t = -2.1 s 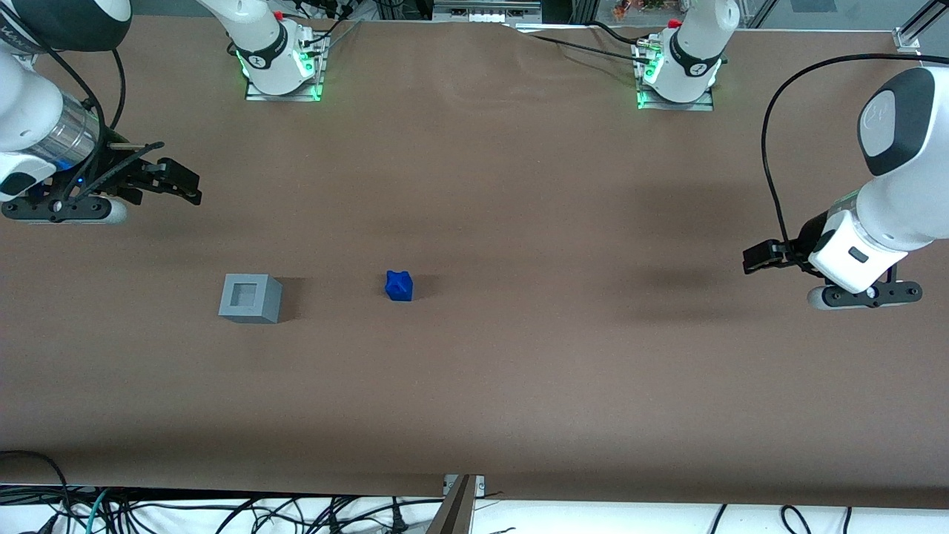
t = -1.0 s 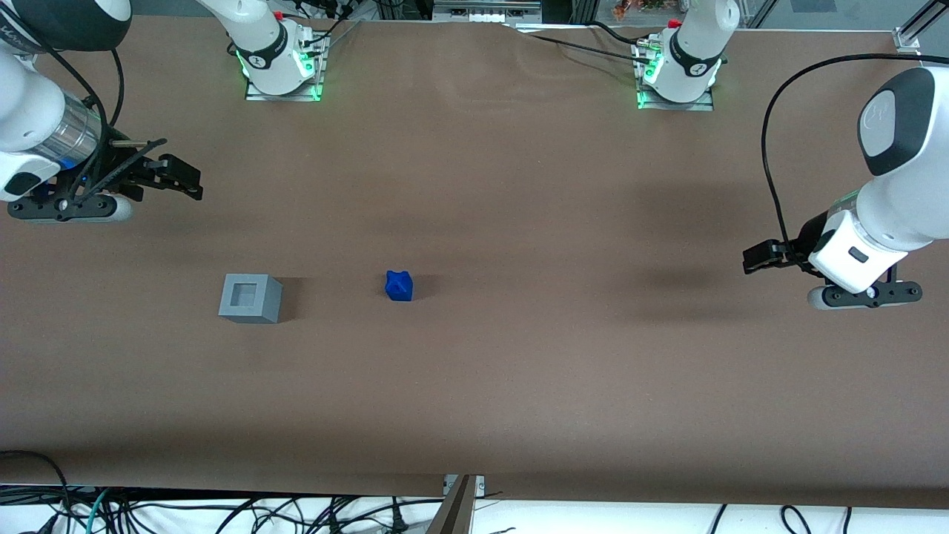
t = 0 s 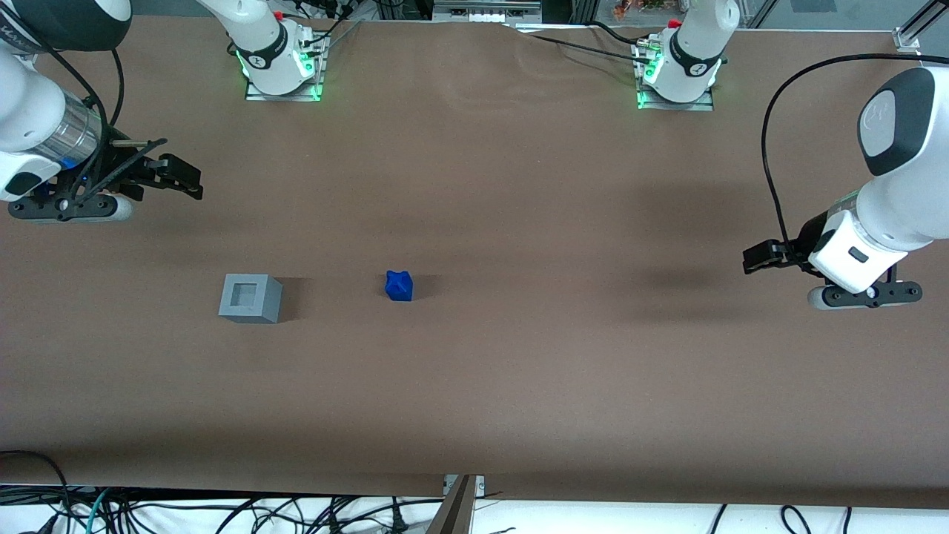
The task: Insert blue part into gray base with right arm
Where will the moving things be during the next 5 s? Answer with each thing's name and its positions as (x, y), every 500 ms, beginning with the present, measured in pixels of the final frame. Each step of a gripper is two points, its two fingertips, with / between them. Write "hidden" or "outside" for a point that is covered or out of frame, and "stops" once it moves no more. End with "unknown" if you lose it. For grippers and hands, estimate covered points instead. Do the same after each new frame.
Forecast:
blue part: (399, 285) (399, 285) (399, 285) (399, 285) (399, 285) (399, 285) (399, 285) (399, 285) (396, 288) (351, 286) (268, 277)
gripper: (144, 196)/(198, 194) (144, 196)/(198, 194) (144, 196)/(198, 194) (206, 220)/(256, 219) (324, 250)/(367, 255) (372, 266)/(410, 273) (374, 276)/(412, 281) (378, 282)/(414, 286) (385, 286)/(408, 288) (354, 284)/(376, 285) (231, 278)/(256, 276)

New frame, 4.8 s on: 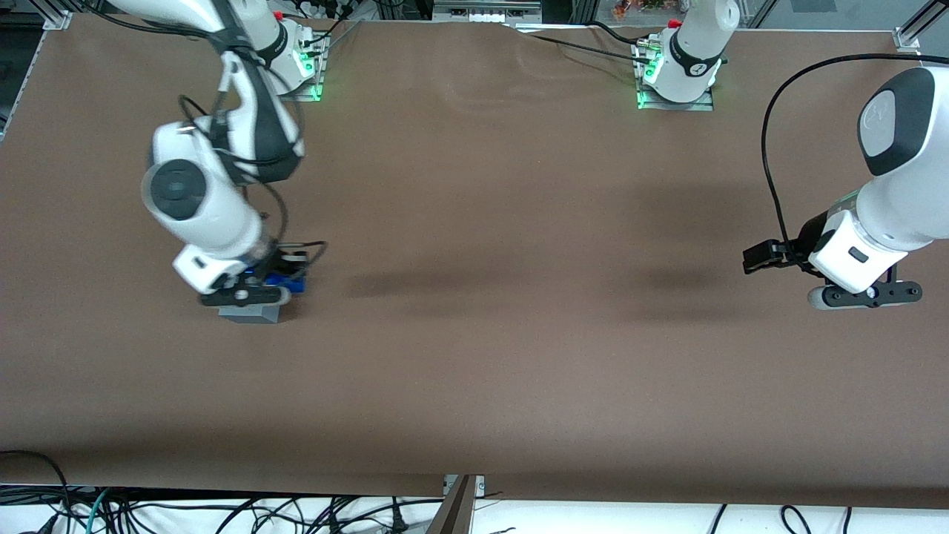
blue part: (289, 279) (222, 274) (228, 285) (233, 287) stops
gripper: (270, 278)/(295, 277) (203, 275)/(227, 274) (212, 284)/(235, 283) (216, 289)/(238, 288) (221, 289)/(243, 289) (222, 295)/(244, 294) (222, 296)/(248, 296) (205, 292)/(249, 289) (151, 237)/(201, 231) (129, 215)/(181, 209) (133, 213)/(186, 206)

